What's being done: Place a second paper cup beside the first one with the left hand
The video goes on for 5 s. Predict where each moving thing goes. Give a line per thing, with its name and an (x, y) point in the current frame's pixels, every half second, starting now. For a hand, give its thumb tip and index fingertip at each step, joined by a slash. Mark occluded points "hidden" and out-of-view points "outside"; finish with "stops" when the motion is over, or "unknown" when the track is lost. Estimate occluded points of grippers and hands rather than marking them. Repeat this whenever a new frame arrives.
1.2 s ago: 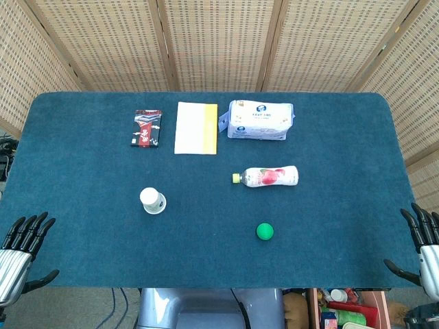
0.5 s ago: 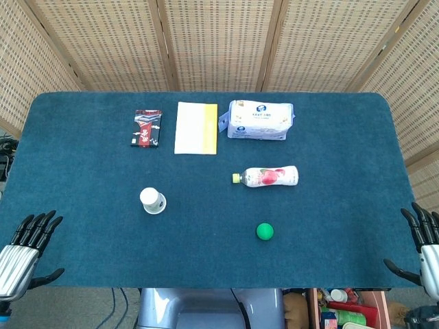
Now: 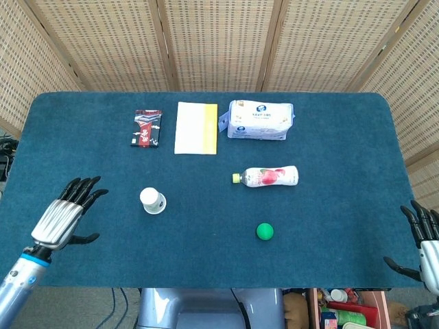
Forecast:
white paper cup: (153, 201) (153, 201) (153, 201) (153, 201) (153, 200) (152, 198) (148, 195) (139, 191) (123, 189) (124, 197) (129, 199)
left robot hand: (98, 235)/(108, 191) (134, 212)/(144, 178) (144, 209)/(152, 178) (145, 208)/(151, 182) (146, 207)/(151, 184) (145, 204)/(150, 183) (141, 201)/(146, 180) (130, 197)/(135, 175) (114, 195)/(117, 174) (113, 200)/(116, 172) (105, 203)/(105, 159)

